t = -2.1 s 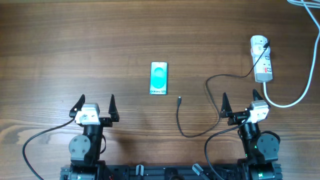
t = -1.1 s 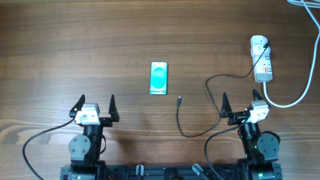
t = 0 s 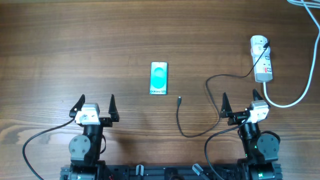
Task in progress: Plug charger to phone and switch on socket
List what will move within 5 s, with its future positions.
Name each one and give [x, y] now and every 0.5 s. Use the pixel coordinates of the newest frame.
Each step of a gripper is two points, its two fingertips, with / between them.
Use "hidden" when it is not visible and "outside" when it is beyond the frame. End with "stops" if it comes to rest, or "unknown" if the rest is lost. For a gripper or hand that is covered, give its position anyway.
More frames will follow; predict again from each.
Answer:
robot's left gripper: [85, 95]/[112, 96] [85, 95]/[112, 96] [87, 94]/[114, 95] [84, 77]/[117, 92] [112, 42]/[136, 47] [123, 58]/[152, 54] [144, 67]/[168, 65] [149, 72]/[172, 71] [151, 72]/[174, 70] stops

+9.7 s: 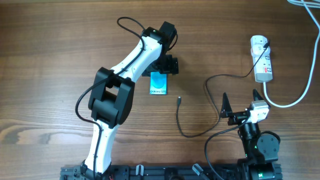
phone with blue screen: [158, 78] [158, 78] [158, 78] [158, 78] [158, 78] [158, 79] [161, 69] [165, 56] [168, 45] stops
robot's left gripper: [151, 75]/[174, 74] [151, 79]/[173, 77] [151, 79]/[173, 77] [151, 78]/[173, 77] [148, 79]/[169, 79] [151, 80]/[166, 79] [151, 78]/[167, 77] [170, 59]/[178, 46] [167, 53]/[169, 32] stops
robot's right gripper: [225, 93]/[253, 90] [225, 93]/[253, 90] [225, 93]/[253, 90] [225, 93]/[253, 90] [225, 93]/[253, 90] [225, 93]/[253, 90] [225, 93]/[253, 90] [225, 93]/[253, 90] [225, 93]/[253, 90] [225, 93]/[253, 90] [219, 100]/[230, 90]

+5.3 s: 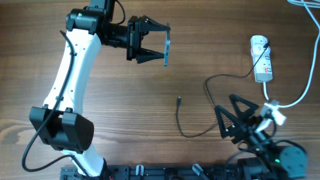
phone with blue screen: [167, 44] [166, 44] [167, 44] [169, 42] [171, 41] [171, 40] [167, 38] [170, 37] [172, 37] [145, 44] [113, 58]
robot's left gripper: [166, 53]/[168, 31] [165, 54]/[168, 33] [164, 50]/[169, 30] [168, 51]/[174, 31] [169, 51]/[175, 31] [170, 51]/[176, 31] [170, 54]/[177, 23] [173, 43]/[176, 33] [174, 37]/[174, 36] [139, 47]/[139, 47] [110, 56]/[110, 56]
robot's right gripper: [218, 106]/[233, 95] [216, 99]/[234, 88] [175, 78]/[203, 68] [160, 53]/[187, 49] [168, 48]/[179, 48] [171, 45]/[176, 45] [172, 38]/[173, 39] [178, 38]/[178, 39] [178, 35]/[177, 44] [183, 54]/[210, 70] [173, 93]/[194, 97]

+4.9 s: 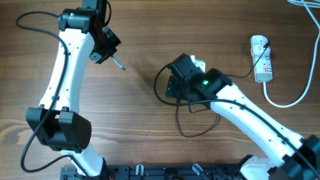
phone with blue screen: [113, 57] [114, 65] [114, 64] [120, 59] [131, 51] [150, 37] [172, 39] [173, 44] stops
black charger cable: [210, 95] [210, 95] [210, 95] [210, 95] [210, 95] [208, 93] [209, 90] stops
robot's left gripper: [111, 55]/[111, 54] [110, 62]/[110, 62] [110, 61]/[110, 61] [110, 61]/[110, 61] [112, 59]/[112, 59] [153, 34]/[154, 34] [176, 42]/[176, 42] [173, 46]/[173, 46] stops
robot's right gripper: [172, 88]/[197, 93] [173, 105]/[184, 107] [177, 104]/[183, 105] [178, 106]/[181, 106] [179, 106]/[180, 106] [169, 100]/[169, 100] [172, 91]/[172, 91] [174, 83]/[174, 83] [172, 84]/[172, 84] stops

